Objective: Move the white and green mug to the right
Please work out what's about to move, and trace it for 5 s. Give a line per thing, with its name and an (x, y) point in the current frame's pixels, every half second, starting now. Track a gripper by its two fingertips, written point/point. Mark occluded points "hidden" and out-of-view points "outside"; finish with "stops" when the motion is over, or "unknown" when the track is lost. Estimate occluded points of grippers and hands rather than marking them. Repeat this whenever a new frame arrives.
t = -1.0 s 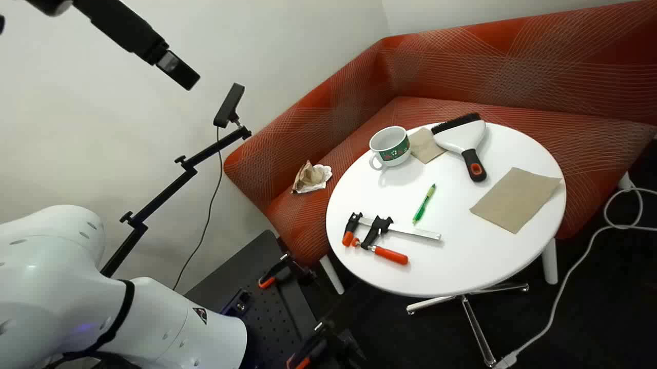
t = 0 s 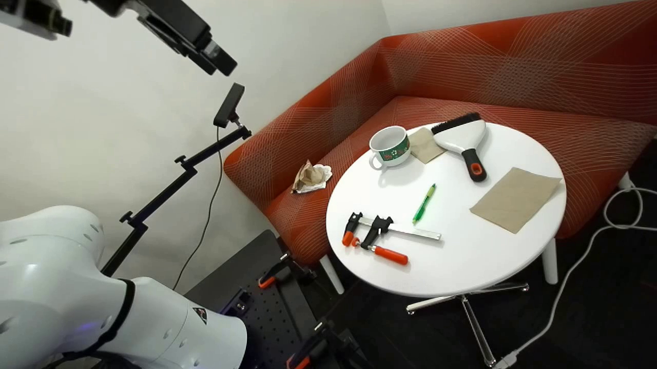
gripper: (233, 68)/(216, 69) (297, 79)/(276, 82) (329, 77)/(308, 78) (331, 76)/(310, 77) (351, 88)/(329, 86) (378, 111)/(358, 106) (390, 118)/(371, 113) (406, 132)/(387, 126) (412, 146)/(393, 140) stops

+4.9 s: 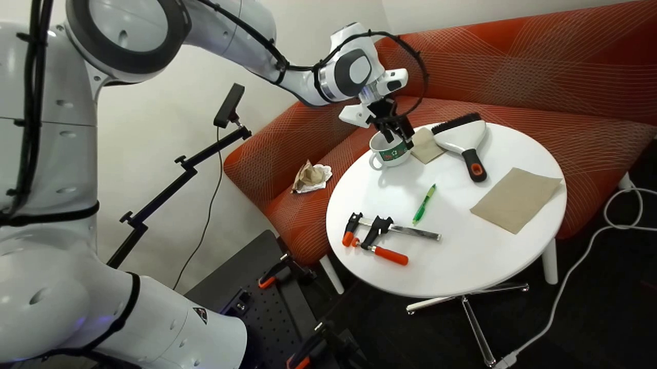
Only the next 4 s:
white and green mug: (390, 147) (390, 147) (390, 151) (381, 159) (369, 169) (358, 178) (357, 181) stops
gripper: (411, 147)/(392, 141) (411, 157)/(394, 152) (406, 158)/(400, 156) (404, 155)/(401, 154) (390, 160)/(388, 159) (370, 183)/(368, 182) (367, 192)/(365, 191) (368, 182)/(358, 175) (362, 161)/(345, 150)

